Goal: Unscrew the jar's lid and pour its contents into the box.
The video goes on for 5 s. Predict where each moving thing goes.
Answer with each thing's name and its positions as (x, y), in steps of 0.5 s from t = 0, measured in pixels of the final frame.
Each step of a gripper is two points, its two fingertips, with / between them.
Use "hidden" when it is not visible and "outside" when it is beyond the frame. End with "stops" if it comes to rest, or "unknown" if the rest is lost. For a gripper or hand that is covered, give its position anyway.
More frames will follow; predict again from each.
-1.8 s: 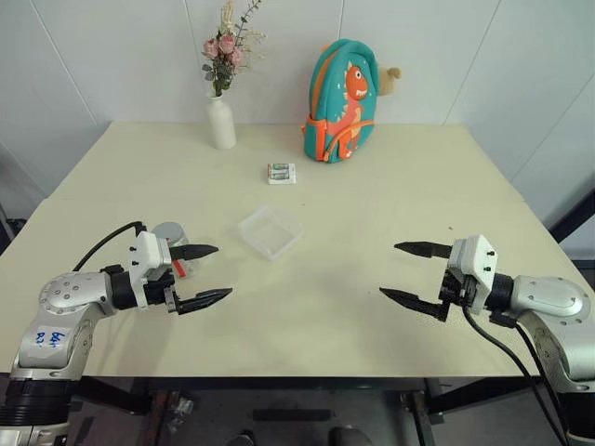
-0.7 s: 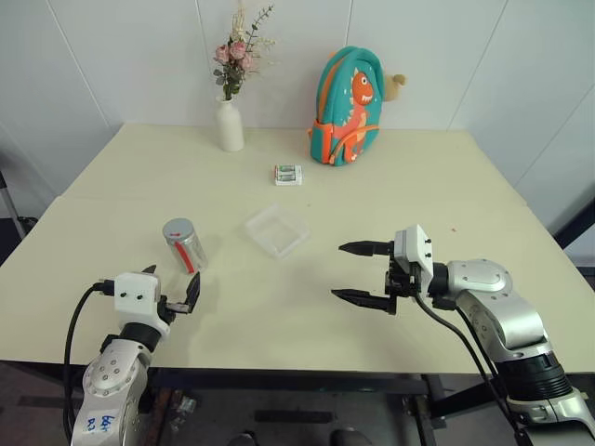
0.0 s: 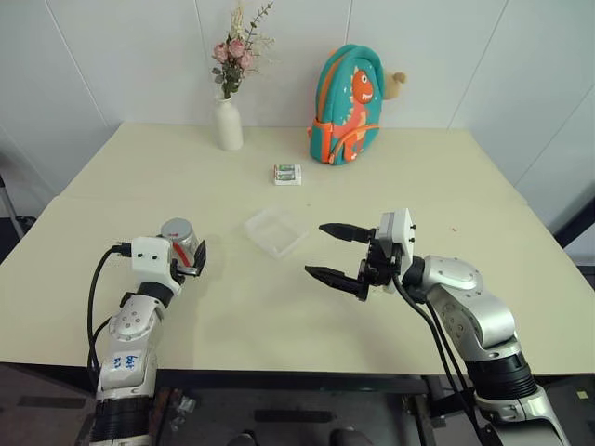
silver jar with red stripe: (184, 249) (184, 247) (226, 256) (260, 262) (270, 264) (270, 275) (269, 282) (269, 278) (271, 274) stops
round gray lid: (177, 230) (177, 228) (222, 232) (258, 236) (268, 238) (270, 248) (268, 254) (266, 251) (269, 245) stops
left gripper: (164, 235)/(205, 240) (169, 230)/(202, 233) (230, 235)/(249, 250) (276, 243)/(286, 265) (286, 248)/(296, 269) (291, 256)/(299, 282) (295, 262)/(300, 289) (295, 259)/(299, 284) (295, 254)/(301, 277) stops
right gripper: (318, 227)/(304, 267) (318, 223)/(302, 262) (289, 215)/(269, 252) (271, 217)/(250, 252) (267, 222)/(248, 252) (261, 232)/(254, 264) (259, 234)/(258, 276) (259, 221)/(255, 267) (253, 214)/(245, 258) (270, 212)/(261, 255) (268, 221)/(261, 265)

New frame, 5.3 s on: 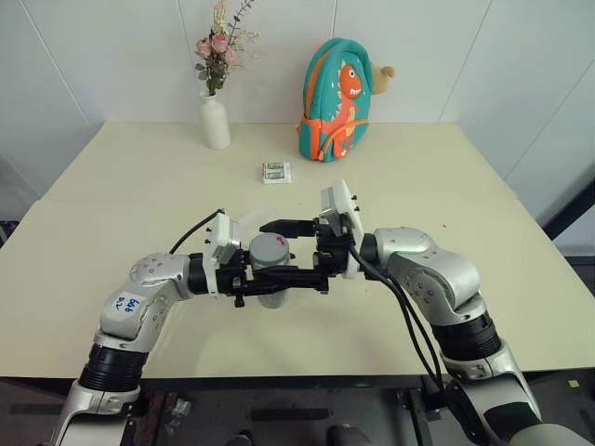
silver jar with red stripe: (271, 275) (271, 275) (271, 275) (271, 275) (271, 275) (272, 274) (255, 270) (248, 249) (226, 205) (224, 181) (238, 154)
round gray lid: (269, 248) (269, 248) (268, 247) (269, 247) (273, 222) (277, 197) (358, 221) (367, 259) (365, 260) (367, 258) (372, 260)
left gripper: (296, 256)/(300, 280) (295, 255)/(300, 279) (294, 255)/(300, 278) (295, 256)/(300, 280) (296, 256)/(301, 280) (297, 256)/(302, 281) (279, 252)/(285, 275) (270, 232)/(278, 253) (243, 188)/(252, 201) (231, 169)/(235, 165) (244, 152)/(259, 143)
right gripper: (258, 229)/(252, 272) (291, 215)/(282, 254) (316, 207)/(306, 243) (269, 220)/(263, 263) (267, 202)/(261, 233) (265, 184)/(258, 203) (357, 206)/(339, 222) (367, 238)/(347, 254) (351, 205)/(331, 235) (335, 209)/(318, 244) (330, 206)/(311, 240)

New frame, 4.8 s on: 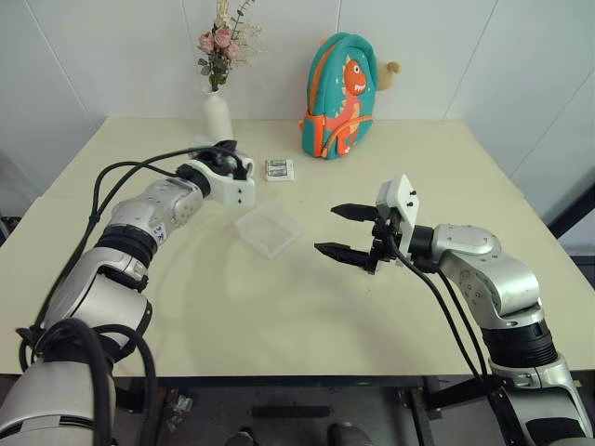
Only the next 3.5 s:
silver jar with red stripe: (220, 158) (254, 150) (236, 156) (174, 193) (158, 220) (152, 231) stops
left gripper: (229, 163)/(236, 141) (259, 142)/(282, 144) (238, 146)/(261, 150) (162, 180)/(191, 184) (145, 204)/(182, 209) (131, 228)/(172, 235) (157, 237)/(188, 263) (194, 231)/(215, 272)
right gripper: (330, 209)/(313, 245) (328, 203)/(308, 234) (325, 204)/(305, 234) (330, 212)/(311, 244) (328, 215)/(311, 249) (328, 222)/(311, 258) (335, 233)/(322, 272) (340, 236)/(331, 279)

